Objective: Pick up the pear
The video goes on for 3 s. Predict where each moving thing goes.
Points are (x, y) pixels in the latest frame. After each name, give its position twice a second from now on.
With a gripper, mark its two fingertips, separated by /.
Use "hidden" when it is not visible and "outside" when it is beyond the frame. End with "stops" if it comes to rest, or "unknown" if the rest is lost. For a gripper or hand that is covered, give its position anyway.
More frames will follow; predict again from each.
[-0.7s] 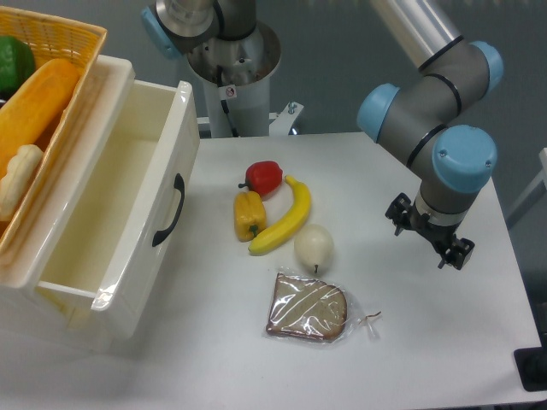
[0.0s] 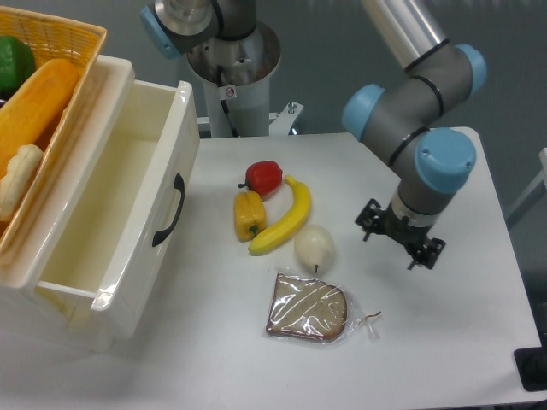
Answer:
pale yellow pear: (314, 247) (314, 247) (314, 247) (322, 245) (327, 247) (333, 248) (348, 252)
gripper: (407, 266)/(366, 241) (370, 228)/(326, 211) (345, 243)/(302, 235) (347, 252)/(305, 244) (341, 251)/(301, 243) (333, 249)/(319, 246) (374, 262)/(363, 258)

